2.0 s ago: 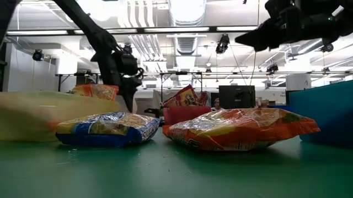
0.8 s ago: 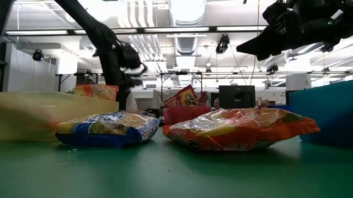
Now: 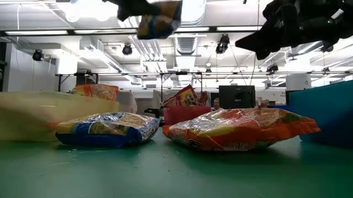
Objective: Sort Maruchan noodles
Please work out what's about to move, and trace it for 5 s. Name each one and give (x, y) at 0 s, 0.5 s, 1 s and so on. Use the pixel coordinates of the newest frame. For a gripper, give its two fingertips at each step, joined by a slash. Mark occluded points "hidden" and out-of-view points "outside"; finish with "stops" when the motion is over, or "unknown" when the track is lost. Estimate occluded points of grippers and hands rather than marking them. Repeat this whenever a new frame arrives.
blue ramen packet: (160, 19) (190, 25) (191, 30) (188, 27) (187, 25) (200, 20) (245, 20) (320, 31) (328, 62) (332, 79) (336, 79)
robot's left gripper: (157, 13)/(157, 13) (185, 17)/(185, 17) (187, 22)/(188, 22) (188, 18)/(188, 18) (191, 15)/(191, 15) (179, 12)/(182, 9) (153, 16)/(156, 11) (150, 23)/(153, 19) (150, 23)/(153, 18) (150, 23)/(152, 19) (148, 27)/(150, 23)
robot's right gripper: (235, 43)/(235, 43) (235, 16)/(232, 23) (225, 24)/(225, 38) (199, 16)/(202, 26) (192, 22)/(194, 26) (200, 16)/(201, 17) (229, 11)/(229, 12) (341, 21)/(339, 22) outside/(351, 59) outside/(348, 80) outside/(337, 66)

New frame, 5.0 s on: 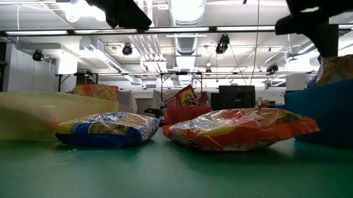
orange ramen packet: hidden hidden hidden hidden hidden (214, 123) (208, 118) (210, 118) (204, 122) (204, 122) (207, 122)
robot's left gripper: (148, 27)/(150, 23) (130, 44)/(135, 42) (120, 57)/(123, 56) (131, 50)/(133, 48) (130, 47)/(131, 44) (131, 45)/(131, 42) (131, 45)/(131, 41) (130, 44)/(131, 40) (157, 49)/(158, 45) (188, 91)/(189, 91) (185, 124)/(185, 124)
robot's right gripper: outside/(337, 66) (316, 26)/(298, 30) outside/(248, 0) (243, 67)/(249, 73) (240, 99)/(251, 110) (216, 113)/(224, 127) (213, 116)/(217, 122) (209, 101)/(209, 101) (220, 86)/(225, 94) (234, 92)/(245, 108) (220, 104)/(233, 123)

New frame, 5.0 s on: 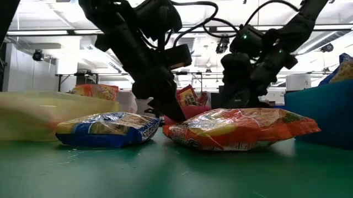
orange ramen packet: (207, 122) (207, 118) (202, 106) (194, 87) (145, 61) (101, 63) (80, 78) (74, 79) (73, 80) (73, 83) (80, 86)
robot's left gripper: (185, 124)/(185, 124) (187, 126)/(187, 126) (187, 122)/(187, 122) (165, 44)/(165, 44) outside outside outside stops
robot's right gripper: (220, 104)/(233, 123) (203, 105)/(211, 128) (203, 107)/(205, 115) (194, 76)/(194, 80) (158, 45)/(160, 48) (111, 54)/(114, 57) (92, 72)/(95, 72) (78, 93)/(82, 92) (82, 84)/(87, 84) (80, 90)/(81, 90) (87, 99)/(87, 99)

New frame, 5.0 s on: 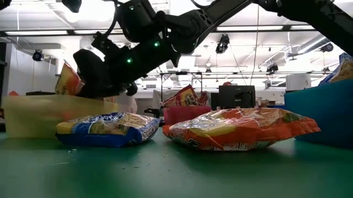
blue ramen packet: (108, 129) (108, 129) (108, 129) (108, 129) (108, 129) (108, 129) (108, 129) (108, 129) (108, 129) (110, 129) (119, 129)
robot's left gripper: outside outside outside outside outside outside (127, 28)/(127, 28) (95, 80)/(95, 80) (71, 115)/(71, 115) (72, 130)/(72, 130) (92, 127)/(92, 127)
robot's right gripper: (87, 99)/(87, 99) (93, 92)/(94, 92) (91, 86)/(92, 86) (90, 85)/(98, 89) (106, 63)/(116, 71) (141, 54)/(148, 63) (179, 63)/(184, 74) (185, 71)/(192, 84) (178, 84)/(187, 97) (164, 91)/(173, 104) (161, 100)/(169, 109)

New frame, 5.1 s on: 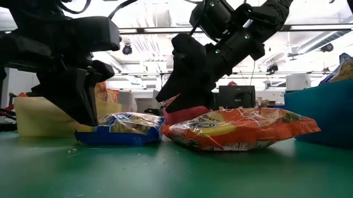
blue ramen packet: (121, 129) (121, 129) (117, 128) (113, 125) (116, 105) (153, 70) (231, 47) (310, 24) (328, 37) (330, 56) (329, 65)
robot's left gripper: (93, 126)/(93, 126) (88, 124)/(88, 124) (91, 131)/(91, 131) (91, 132)/(91, 132) (86, 111)/(86, 111) (104, 11)/(104, 11) outside outside outside outside outside
robot's right gripper: (161, 99)/(169, 109) (156, 94)/(171, 112) (142, 103)/(154, 126) (123, 106)/(132, 124) (129, 101)/(130, 105) (152, 50)/(153, 53) (206, 16)/(207, 19) outside (322, 17)/(325, 20) (327, 35)/(330, 38) (322, 76)/(325, 78)

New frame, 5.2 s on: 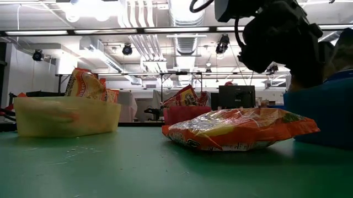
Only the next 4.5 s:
robot's left gripper: outside outside (142, 0)/(142, 0) (141, 2)/(141, 2) (140, 5)/(140, 5) (139, 6)/(139, 6) stops
robot's right gripper: (317, 89)/(319, 90) (305, 74)/(314, 79) (316, 32)/(323, 38) (346, 34)/(346, 34) (338, 55)/(338, 55) (329, 45)/(329, 45) (320, 70)/(320, 70) (279, 39)/(279, 39) (218, 36)/(218, 36) (217, 75)/(217, 76)

